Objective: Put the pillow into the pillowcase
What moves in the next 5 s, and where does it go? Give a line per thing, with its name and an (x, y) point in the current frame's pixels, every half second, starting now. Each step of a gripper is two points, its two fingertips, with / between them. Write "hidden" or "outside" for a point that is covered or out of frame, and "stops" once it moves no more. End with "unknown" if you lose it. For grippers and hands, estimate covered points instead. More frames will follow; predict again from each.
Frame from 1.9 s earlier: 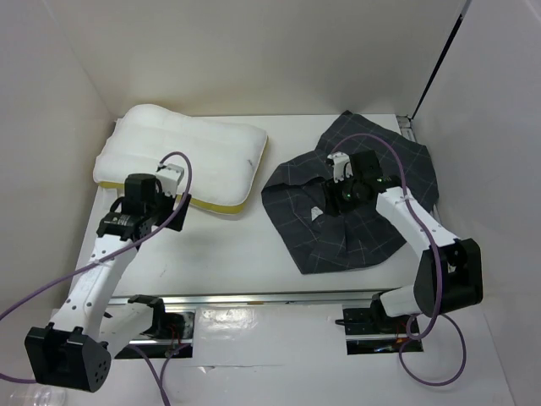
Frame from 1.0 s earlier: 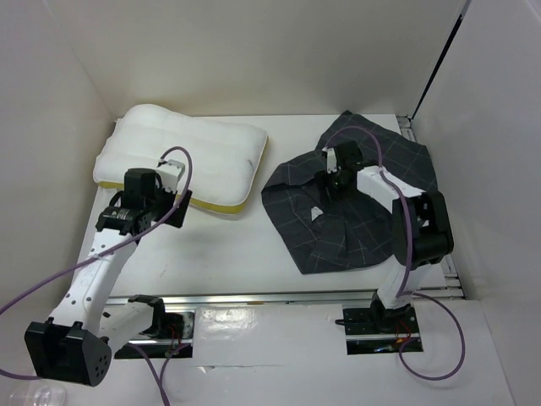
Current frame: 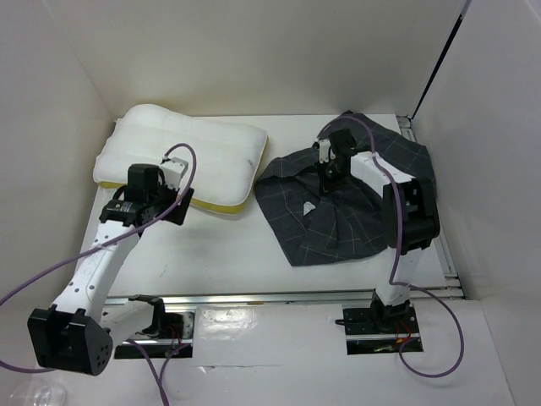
white pillow with yellow band: (183, 159) (183, 159) (183, 159) (183, 159) (184, 157) (186, 154) (190, 160) (184, 184) (192, 212) (205, 215) (216, 207)
robot's left gripper: (156, 200)/(183, 211) (158, 197)/(185, 208) (183, 158)/(202, 177) (205, 150)/(211, 173) (216, 149)/(219, 172) (223, 150)/(226, 169) (227, 166)/(227, 166) (202, 187)/(202, 187) (205, 208)/(205, 208) (229, 218)/(229, 218) (248, 203)/(248, 203)
robot's right gripper: (321, 194)/(321, 194) (324, 181)/(324, 181) (323, 180)/(323, 180) (321, 182)/(321, 182) (320, 187)/(320, 187) (318, 187)/(318, 187) (318, 185)/(318, 185) (318, 183)/(318, 183) (298, 177)/(298, 177) (300, 169)/(300, 169) (298, 195)/(298, 195)

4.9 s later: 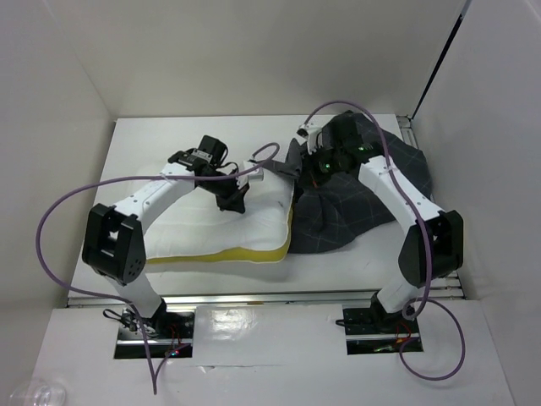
white pillow with yellow band: (216, 213) (216, 179) (224, 174) (220, 179) (216, 183) (216, 183) (216, 183) (218, 181) (223, 173) (228, 167) (232, 164)
dark checked pillowcase: (349, 183) (352, 183) (352, 183) (352, 182) (353, 182) (353, 182) (353, 182) (354, 181) (356, 175) (358, 170) (358, 169)
robot's left gripper: (244, 210)/(244, 210) (246, 179)/(246, 179) (255, 175)/(255, 175) (258, 177)/(263, 181) (236, 176)/(254, 194) (217, 207)/(224, 235) (237, 208)/(239, 236) (251, 209)/(253, 230) (260, 209)/(260, 209) (259, 172)/(259, 172) (257, 176)/(257, 176)
robot's right gripper: (298, 184)/(298, 184) (303, 215)/(303, 215) (291, 208)/(291, 208) (285, 196)/(285, 196) (288, 183)/(292, 180) (298, 177)/(313, 167) (302, 198)/(314, 189) (306, 203)/(318, 194) (311, 209)/(322, 199) (309, 223)/(319, 209) (301, 211)/(309, 198)

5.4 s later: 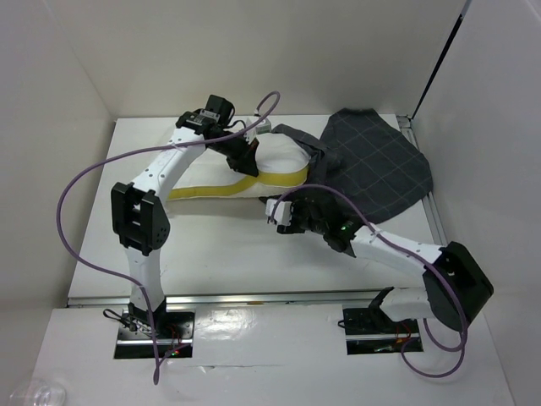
white pillow with yellow band: (232, 164) (231, 166) (229, 167) (219, 165) (228, 170) (235, 170) (233, 171) (233, 170) (233, 170) (233, 168) (237, 164)
dark checked pillowcase: (358, 169) (357, 169) (358, 165) (358, 162) (362, 175) (363, 191) (358, 194) stops
robot's left gripper: (258, 174)/(258, 174) (257, 177)/(257, 177) (256, 177)/(256, 177) (252, 170)/(252, 170) (257, 179)/(257, 179) (265, 194)/(265, 194) (260, 202)/(260, 202) (260, 201)/(260, 201) (259, 200)/(259, 200) (259, 197)/(259, 197) (258, 190)/(258, 190)
robot's right gripper: (285, 218)/(288, 201) (293, 219)/(294, 205) (289, 203)/(290, 189) (291, 193)/(291, 193) (283, 225)/(283, 225) (299, 243)/(303, 225) (322, 192)/(332, 189) (315, 204)/(325, 202) (316, 205)/(327, 205) (300, 191)/(300, 191) (297, 212)/(297, 212)

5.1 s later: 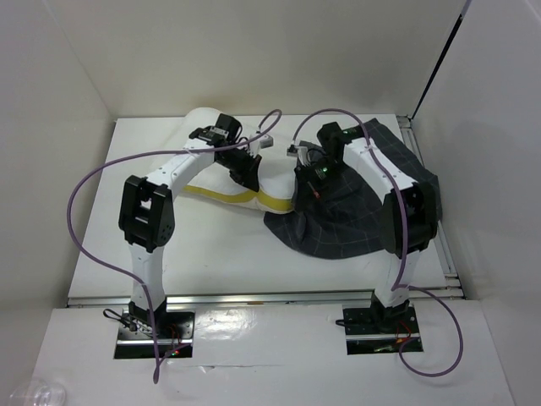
white pillow with yellow band: (238, 163) (242, 159) (240, 167) (236, 184) (230, 194) (228, 197) (228, 197) (228, 197) (233, 201) stops
dark checked pillowcase: (358, 194) (356, 188) (359, 185) (361, 189) (356, 200) (353, 204) (353, 204) (353, 204) (353, 205) stops
robot's left gripper: (258, 188)/(258, 188) (262, 180)/(262, 180) (267, 183)/(267, 183) (279, 209)/(279, 209) (262, 219)/(267, 228) (248, 194)/(256, 209) (237, 173)/(248, 187) (230, 133)/(249, 147) (241, 162)/(252, 175) (245, 175)/(245, 175) (243, 174)/(243, 174)
robot's right gripper: (296, 210)/(296, 210) (279, 188)/(279, 188) (279, 171)/(279, 171) (276, 183)/(277, 183) (315, 144)/(326, 145) (284, 152)/(295, 150) (293, 161)/(305, 159) (292, 161)/(292, 161) (288, 160)/(288, 160) (282, 158)/(282, 158) (265, 161)/(265, 161)

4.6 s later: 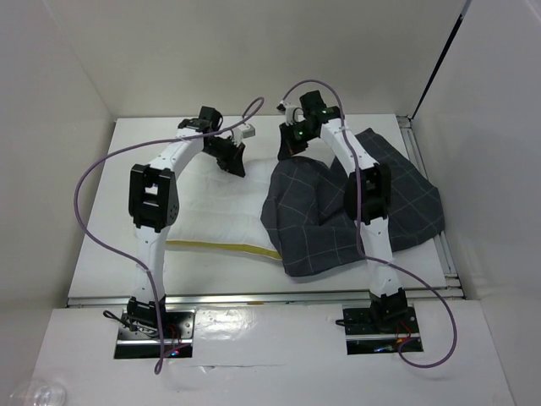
white pillow with yellow band: (232, 203) (230, 204) (225, 205) (243, 214) (253, 220) (241, 210) (228, 200) (224, 196) (225, 196) (225, 195) (220, 183)
dark checked pillowcase: (351, 205) (348, 204) (351, 195) (356, 175) (360, 165) (352, 166) (345, 166) (343, 166) (344, 165) (346, 164) (349, 161)
robot's left gripper: (245, 175)/(245, 175) (243, 173)/(243, 173) (244, 164)/(244, 164) (259, 174)/(259, 174) (256, 174)/(256, 174) (216, 151)/(229, 156) (222, 163)/(237, 184) (220, 216)/(226, 244) (244, 210)/(251, 236) (254, 211)/(254, 211) (241, 174)/(241, 174)
robot's right gripper: (278, 159)/(278, 159) (264, 160)/(264, 160) (254, 152)/(254, 152) (242, 146)/(242, 146) (246, 158)/(254, 154) (284, 123)/(297, 118) (301, 163)/(313, 153) (310, 184)/(323, 175) (312, 200)/(326, 196) (312, 216)/(326, 207) (323, 217)/(337, 201)

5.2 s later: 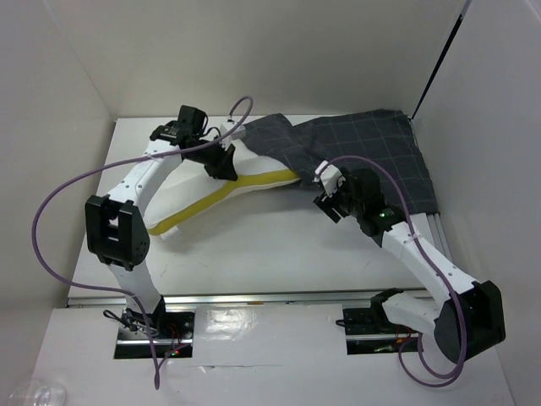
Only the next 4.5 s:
white pillow with yellow band: (217, 178) (217, 178) (219, 177) (220, 178) (224, 177) (235, 169) (237, 173) (238, 179) (237, 184) (237, 185)
dark checked pillowcase: (350, 159) (350, 159) (350, 159) (352, 164) (353, 175) (352, 200) stops
robot's left gripper: (237, 178)/(237, 178) (236, 179)/(236, 179) (238, 178)/(238, 178) (240, 177)/(240, 177) (251, 178)/(251, 178) (252, 181)/(252, 181) (250, 189)/(250, 189) (250, 204)/(250, 204) (250, 209)/(250, 209) (252, 210)/(252, 210)
robot's right gripper: (325, 205)/(340, 188) (314, 189)/(327, 171) (304, 193)/(315, 173) (299, 184)/(299, 184) (263, 180)/(263, 180) (277, 211)/(282, 196) (289, 156)/(300, 152) (284, 153)/(295, 154) (273, 156)/(285, 156) (278, 159)/(278, 159)

